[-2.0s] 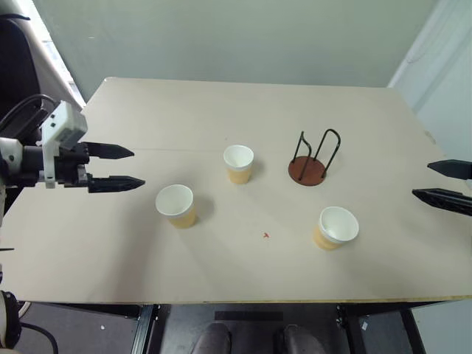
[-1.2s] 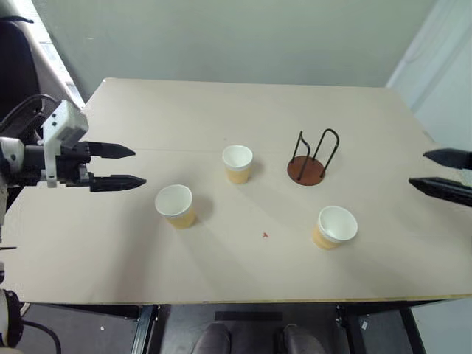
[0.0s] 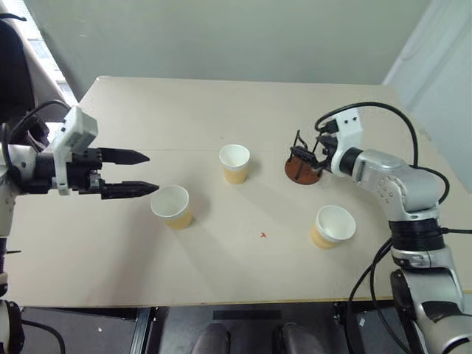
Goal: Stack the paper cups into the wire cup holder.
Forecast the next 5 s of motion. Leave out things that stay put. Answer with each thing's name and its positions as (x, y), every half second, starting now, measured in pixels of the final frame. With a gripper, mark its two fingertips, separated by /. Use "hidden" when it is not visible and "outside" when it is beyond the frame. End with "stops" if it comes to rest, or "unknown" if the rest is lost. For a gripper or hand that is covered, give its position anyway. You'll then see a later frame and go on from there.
wire cup holder with wooden base: (312, 159) (312, 159) (280, 180) (262, 228) (262, 234) (264, 230) (263, 226) (266, 222) stops
left gripper: (150, 159)/(159, 187) (149, 161)/(159, 189) (148, 160)/(159, 188) (148, 159)/(159, 187) (150, 160)/(159, 189) (158, 167)/(159, 200) (169, 181)/(162, 221) (176, 185)/(168, 224) (192, 181)/(183, 219) (191, 184)/(180, 223) (186, 182)/(176, 223)
right gripper: (316, 138)/(291, 149) (296, 145)/(291, 148) (271, 171)/(267, 176) (257, 228)/(256, 235) (260, 240)/(261, 248) (265, 239)/(266, 247) (265, 235)/(265, 242) (273, 181)/(280, 211) (335, 229)/(341, 259) (339, 227)/(341, 253) (334, 230)/(330, 250)

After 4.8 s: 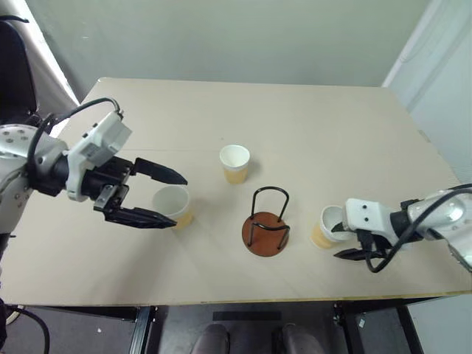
yellow and white paper cup: (334, 228) (330, 226) (303, 197) (286, 195) (276, 211) (271, 221) (271, 221) (271, 221) (271, 221) (275, 222) (276, 222)
yellow and white paper cup: (175, 206) (175, 206) (175, 206) (175, 206) (175, 206) (175, 206) (182, 201) (219, 173) (255, 145) (275, 185) (278, 197)
left gripper: (188, 183)/(177, 223) (184, 181)/(174, 223) (182, 184)/(175, 223) (175, 187)/(169, 226) (163, 192)/(158, 229) (162, 201)/(156, 237) (178, 207)/(171, 237) (212, 174)/(210, 195) (246, 142)/(249, 153) (264, 183)/(266, 194) (268, 198)/(268, 206)
right gripper: (331, 231)/(333, 255) (337, 229)/(326, 243) (315, 198)/(300, 219) (312, 172)/(303, 203) (320, 151)/(324, 193) (326, 148)/(336, 194) (337, 156)/(342, 199) (347, 151)/(350, 195) (357, 146)/(358, 190) (371, 155)/(370, 196) (377, 161)/(374, 203)

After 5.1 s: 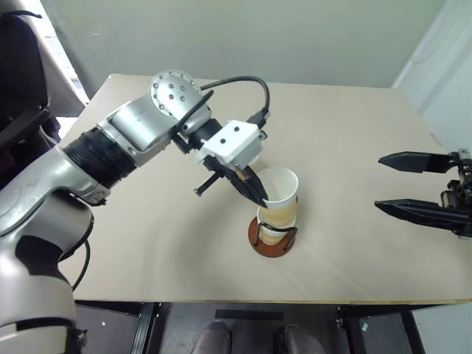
yellow and white paper cup: (278, 198) (278, 207) (278, 217) (282, 218) (282, 218) (282, 218) (282, 218) (282, 218) (282, 218) (282, 218) (278, 218)
yellow and white paper cup: (243, 164) (243, 164) (243, 164) (249, 164) (253, 166) (277, 143) (291, 152) (288, 175) (285, 198) (283, 212) (279, 212)
left gripper: (268, 199)/(268, 207) (257, 176)/(251, 195) (246, 153)/(235, 184) (254, 158)/(245, 186) (255, 166)/(254, 177) (271, 143)/(273, 153) (282, 147)/(282, 161) (285, 162)/(272, 183) (288, 176)/(262, 204) (283, 174)/(256, 207) (224, 171)/(210, 201)
right gripper: (378, 161)/(374, 204) (377, 163)/(373, 206) (376, 165)/(372, 208) (377, 166)/(371, 210) (378, 167)/(370, 211) (385, 169)/(379, 213) (393, 171)/(388, 216) (392, 172)/(386, 217) (392, 173)/(384, 218) (394, 174)/(387, 217) (412, 177)/(406, 212)

